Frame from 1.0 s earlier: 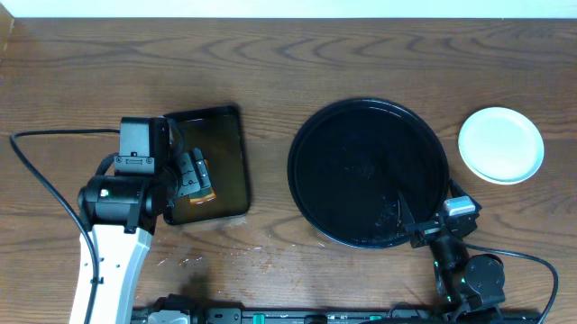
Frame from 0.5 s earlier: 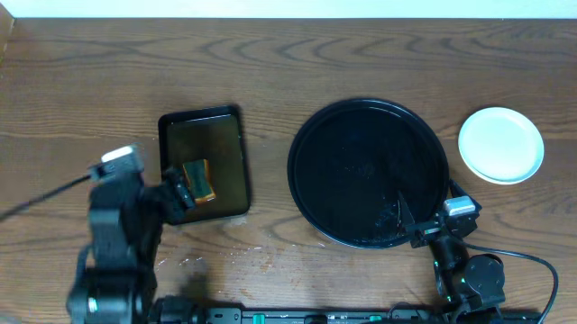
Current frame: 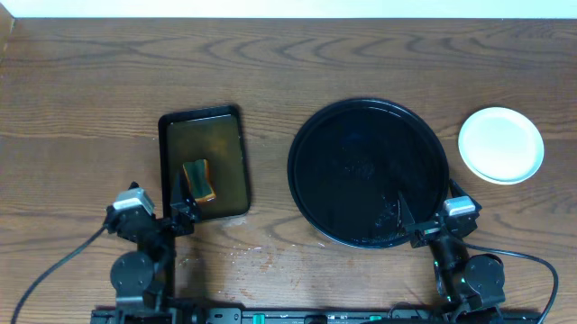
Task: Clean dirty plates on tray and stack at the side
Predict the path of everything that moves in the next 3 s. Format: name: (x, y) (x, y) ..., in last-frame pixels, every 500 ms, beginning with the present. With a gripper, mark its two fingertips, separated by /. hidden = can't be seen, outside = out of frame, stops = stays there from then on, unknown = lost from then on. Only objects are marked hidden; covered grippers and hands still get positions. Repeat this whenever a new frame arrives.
robot's left gripper: (140, 173)/(184, 168) (153, 180)/(194, 175) stops

